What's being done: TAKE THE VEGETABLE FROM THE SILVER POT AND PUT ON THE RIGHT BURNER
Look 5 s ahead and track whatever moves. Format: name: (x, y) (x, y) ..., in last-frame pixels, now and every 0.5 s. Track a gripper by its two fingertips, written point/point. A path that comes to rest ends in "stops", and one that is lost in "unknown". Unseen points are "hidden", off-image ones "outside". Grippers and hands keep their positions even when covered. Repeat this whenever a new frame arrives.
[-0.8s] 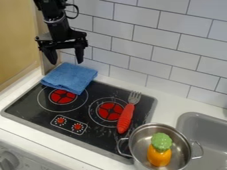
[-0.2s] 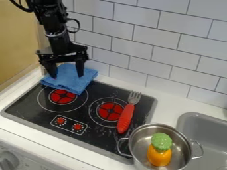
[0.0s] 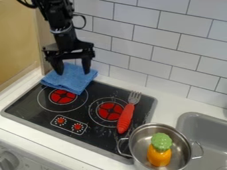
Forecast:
orange toy vegetable with green top: (160, 150) (160, 150) (160, 150) (160, 150) (160, 150) (158, 150) (148, 132) (135, 109) (123, 87) (115, 82) (115, 85)
black robot gripper: (60, 75)/(87, 74) (81, 79)/(108, 81) (122, 94)/(152, 100) (136, 119)/(168, 131) (139, 135)/(170, 150) (142, 146)/(168, 160) (134, 130)/(157, 142) (123, 109)/(145, 117) (111, 87)/(132, 92) (105, 84)/(124, 88) (103, 87)/(124, 92)

